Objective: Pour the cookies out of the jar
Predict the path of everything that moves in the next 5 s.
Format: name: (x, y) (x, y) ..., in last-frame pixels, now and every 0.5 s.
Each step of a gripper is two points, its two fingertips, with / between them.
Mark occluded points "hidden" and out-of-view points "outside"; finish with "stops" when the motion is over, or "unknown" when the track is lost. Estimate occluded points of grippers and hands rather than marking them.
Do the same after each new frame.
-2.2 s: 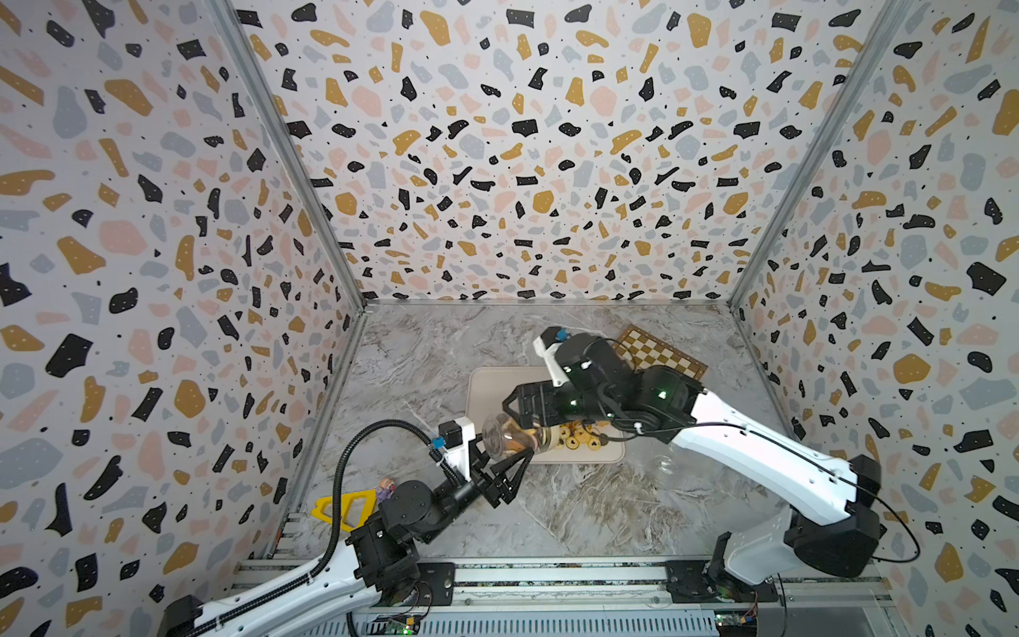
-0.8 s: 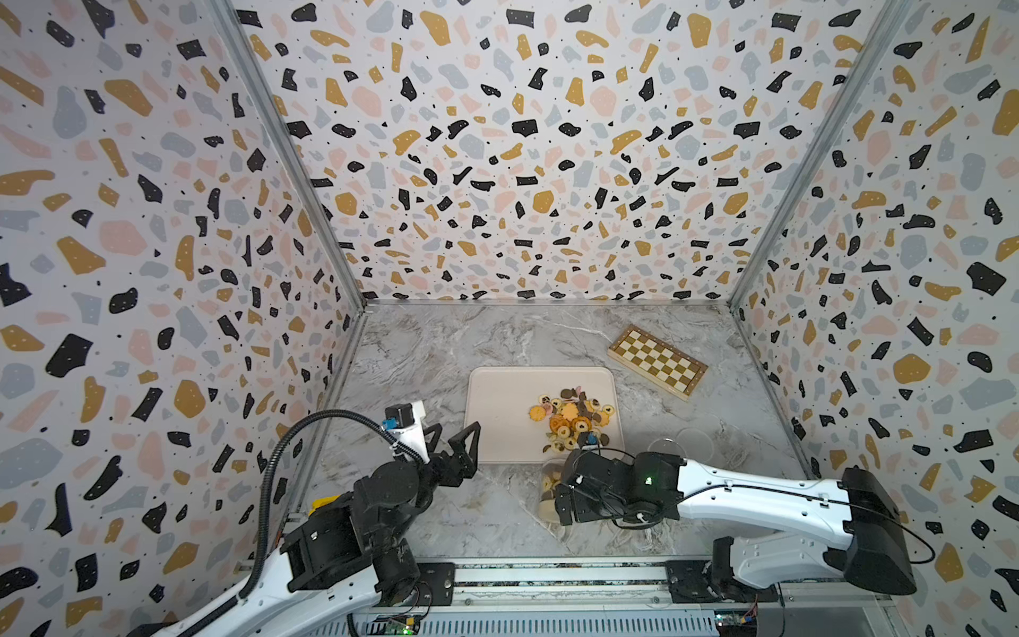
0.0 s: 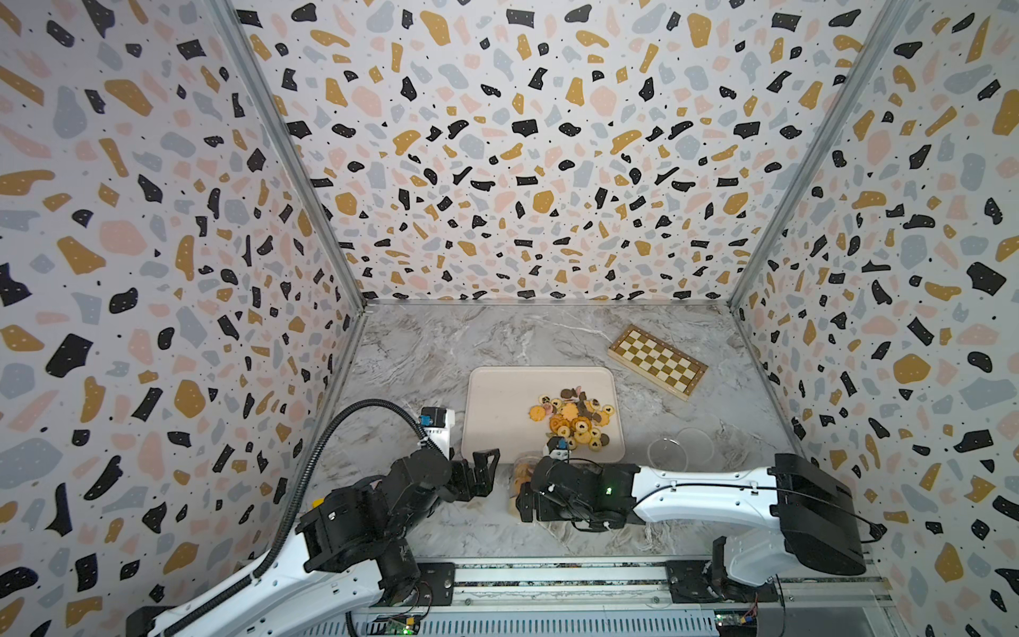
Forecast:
clear plastic jar: (530, 484) (543, 467) (564, 446) (582, 426) (563, 390) (551, 376) (545, 387) (539, 405) (535, 420) (536, 429) (536, 437)
beige round lid: (525, 505) hidden hidden (601, 423) (588, 379) (569, 353) (548, 363) (527, 382) (516, 398) (525, 406) (534, 414)
batch of assorted cookies: (525, 481) (536, 464) (558, 446) (575, 428) (555, 395) (546, 385) (544, 397) (542, 413) (541, 427) (539, 436) (537, 445)
robot's left gripper: (455, 451)/(499, 453) (454, 462)/(497, 460) (474, 475)/(507, 463) (523, 417)/(524, 396) (535, 391)/(524, 378) (541, 400)/(526, 395) (509, 403)/(500, 409) (518, 398)/(513, 402) (532, 410)/(537, 413) (521, 418)/(534, 416) (531, 433)/(538, 429)
robot's right gripper: (519, 501)/(560, 500) (511, 504)/(547, 500) (537, 503)/(571, 487) (584, 437)/(614, 428) (574, 386)/(588, 382) (563, 370)/(572, 367) (552, 384)/(559, 384) (546, 371)/(553, 375) (533, 372)/(533, 373) (572, 364)/(583, 368) (556, 463)/(567, 439)

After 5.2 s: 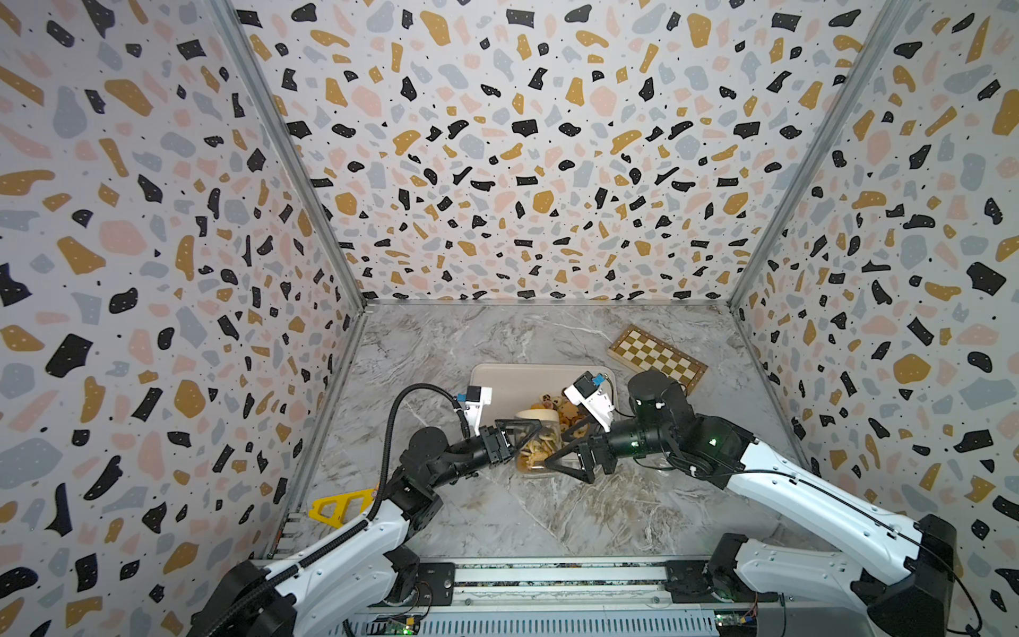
clear plastic jar: (537, 441) (540, 440) (540, 436) (524, 489) (549, 492) (552, 492) (552, 499) (545, 495) (545, 495) hidden hidden
beige round lid: (538, 417) (541, 412) (543, 409) (530, 467) (554, 475) (555, 481) (556, 498) (548, 512) (549, 518) hidden hidden
batch of assorted cookies: (537, 449) (538, 447) (540, 447) (524, 505) (545, 503) hidden hidden hidden hidden hidden hidden
robot's left gripper: (535, 433)/(540, 426) (539, 423)/(541, 424) (539, 415)/(537, 419) (521, 465)/(536, 484) (541, 463)/(559, 496) (542, 479)/(559, 511) (543, 470)/(568, 511) (475, 443)/(513, 457) (414, 460)/(460, 453) (432, 472)/(476, 467) (507, 465)/(537, 491)
robot's right gripper: (545, 465)/(560, 440) (535, 460)/(546, 446) (525, 451)/(536, 439) (551, 421)/(578, 423) (538, 458)/(574, 457) (558, 478)/(597, 475) (558, 484)/(597, 478) (547, 503)/(587, 490) (530, 523)/(571, 498) (534, 518)/(570, 497) (570, 435)/(604, 435)

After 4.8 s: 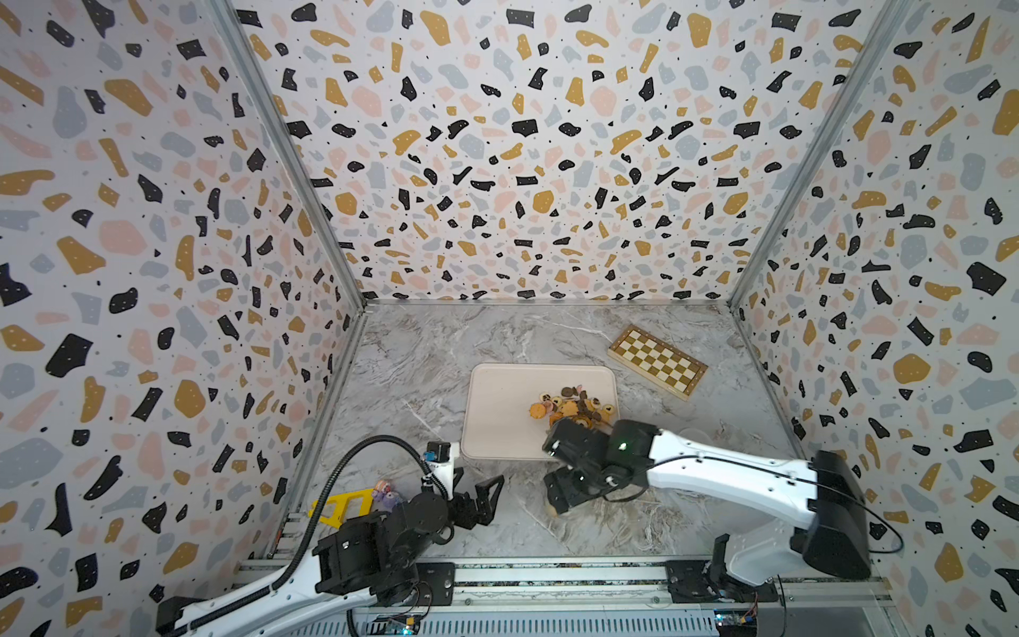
clear plastic jar: hidden (559, 430) (551, 435) (560, 436) (564, 447) (565, 462) (564, 467) (565, 459) (550, 452) (544, 447) (542, 436)
beige round lid: hidden (589, 425) (581, 436) (590, 438) (594, 447) (594, 459) (594, 464) (594, 453) (574, 440) (567, 434) (566, 420)
batch of assorted cookies: hidden (553, 438) (543, 441) (551, 441) (554, 453) (556, 470) (554, 475) (556, 467) (544, 461) (538, 456) (539, 446)
robot's left gripper: (465, 471)/(503, 479) (533, 446)/(561, 488) (530, 428)/(562, 472) (523, 434)/(552, 484) (524, 424)/(553, 471) (558, 433)/(572, 490) (569, 446)/(576, 498) (576, 449)/(581, 497) (544, 436)/(564, 474) (537, 430)/(559, 467) (544, 417)/(565, 455)
robot's right gripper: (552, 497)/(588, 482) (555, 425)/(581, 428) (548, 437)/(571, 440) (562, 436)/(581, 440) (565, 447)/(583, 450) (565, 461)/(580, 463) (566, 468)/(576, 470) (571, 467)/(581, 471) (567, 435)/(586, 438) (563, 423)/(580, 444) (552, 410)/(567, 432)

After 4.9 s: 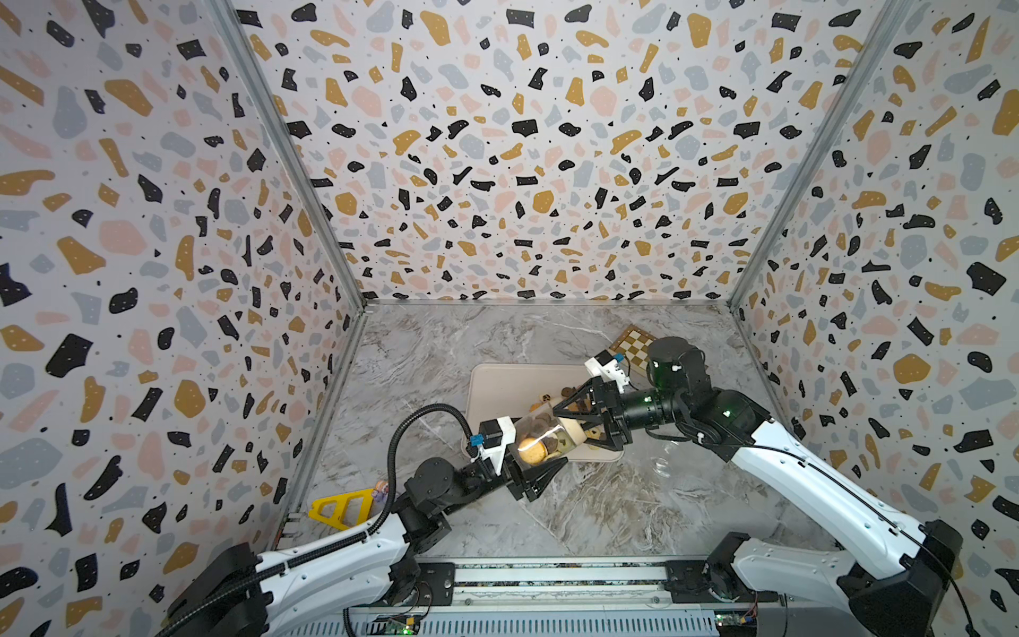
clear plastic jar: (543, 438) (537, 427) (510, 429) (529, 434) (536, 437) (534, 430) (520, 422) (507, 427) (493, 415) (479, 418) (472, 423)
beige round lid: (568, 424) (557, 406) (534, 412) (559, 428) (565, 430) (563, 421) (547, 405) (540, 409) (558, 375) (582, 419) hidden
batch of assorted cookies: (540, 447) (535, 438) (505, 439) (525, 445) (531, 445) (529, 438) (516, 432) (499, 436) (487, 420) (473, 423) (467, 429)
robot's left gripper: (544, 420)/(565, 457) (543, 411)/(562, 446) (513, 413)/(523, 446) (534, 418)/(554, 454) (535, 417)/(556, 455) (534, 412)/(555, 451) (533, 405)/(542, 437) (523, 420)/(525, 449) (516, 407)/(507, 419) (493, 410)/(488, 424) (485, 419)/(488, 433)
robot's right gripper: (554, 413)/(569, 436) (546, 410)/(560, 420) (539, 395)/(549, 388) (539, 406)/(565, 422) (545, 412)/(570, 431) (543, 409)/(560, 428) (542, 406)/(551, 397) (535, 425)/(540, 401) (552, 406)/(552, 361) (576, 401)/(597, 381) (582, 508)/(614, 493)

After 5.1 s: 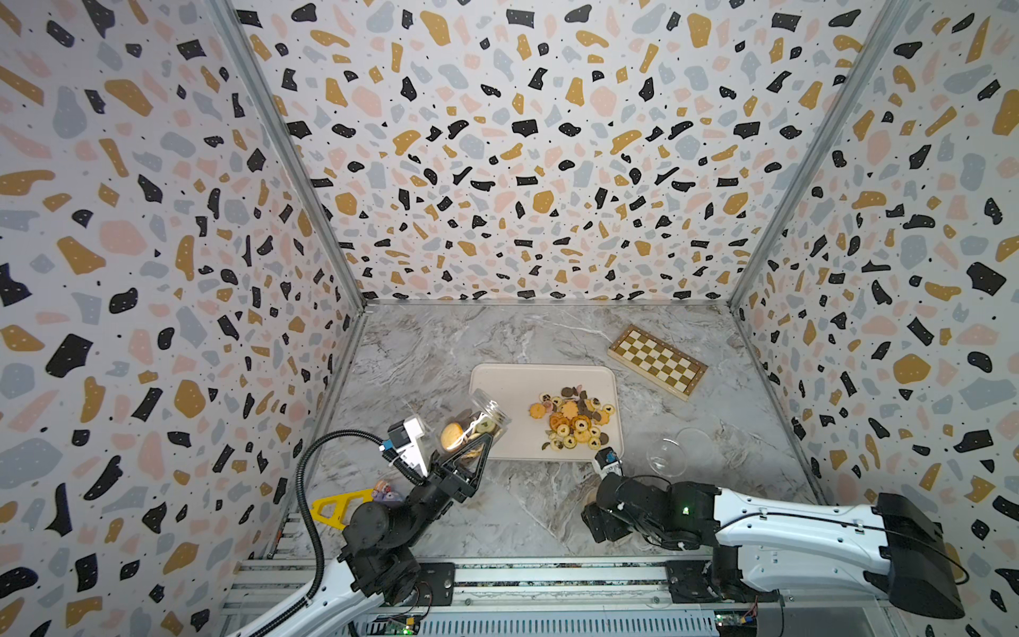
batch of assorted cookies: (466, 430) (471, 430) (471, 430) (470, 430) (477, 425) (485, 420) (494, 414) hidden hidden (504, 415) (502, 420)
robot's left gripper: (486, 420)/(491, 434) (490, 422)/(497, 434) (488, 428)/(502, 437) (471, 428)/(493, 430) (468, 430)/(497, 428) (467, 426)/(498, 421) (471, 427)/(503, 421) (472, 420)/(506, 414) (472, 426)/(506, 421) (471, 425)/(506, 420) (471, 415)/(506, 409)
robot's right gripper: (585, 514)/(618, 500) (592, 520)/(631, 505) (583, 489)/(624, 475) (600, 479)/(641, 466) (616, 467)/(656, 457) (638, 460)/(678, 452) stops

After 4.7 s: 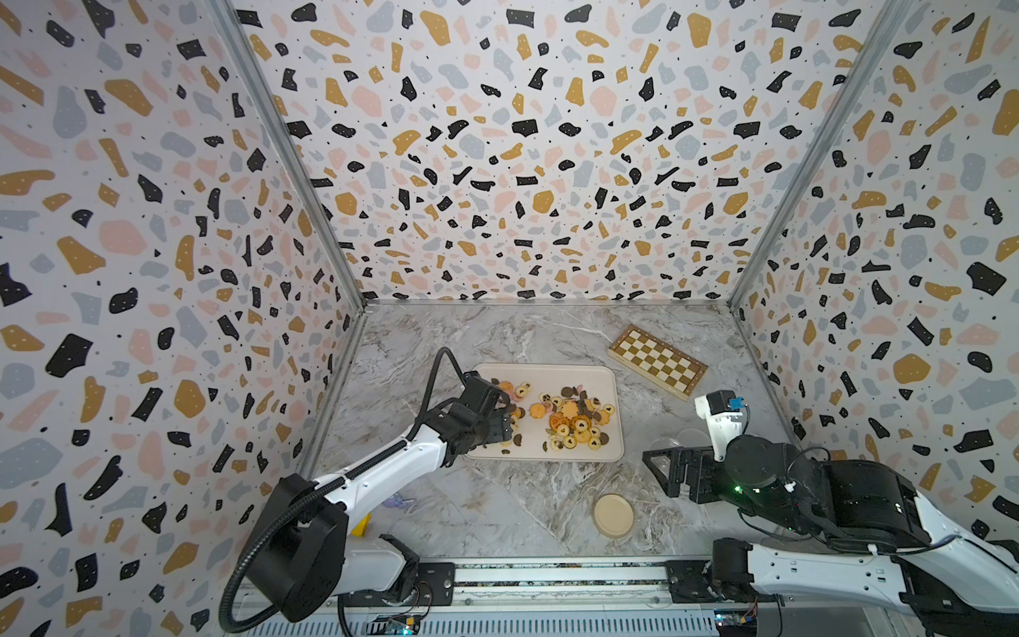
clear plastic jar: hidden hidden hidden hidden hidden hidden hidden hidden (497, 389) (507, 360) (508, 361)
robot's left gripper: (470, 428)/(504, 423) (472, 415)/(507, 408) (476, 410)/(511, 402) (473, 436)/(507, 429) (480, 421)/(514, 416) (476, 416)/(512, 416) (482, 408)/(518, 410) (484, 398)/(520, 396) (489, 403)/(520, 394) (513, 366)/(524, 370) (520, 360)/(521, 373)
robot's right gripper: (642, 456)/(684, 453) (636, 454)/(678, 449) (637, 453)/(679, 449) (633, 451)/(674, 447) (630, 452)/(671, 447) (626, 439)/(668, 434) (626, 439)/(669, 433) (628, 436)/(671, 432) (618, 428)/(659, 423) (573, 351)/(590, 362) (541, 375)/(551, 387)

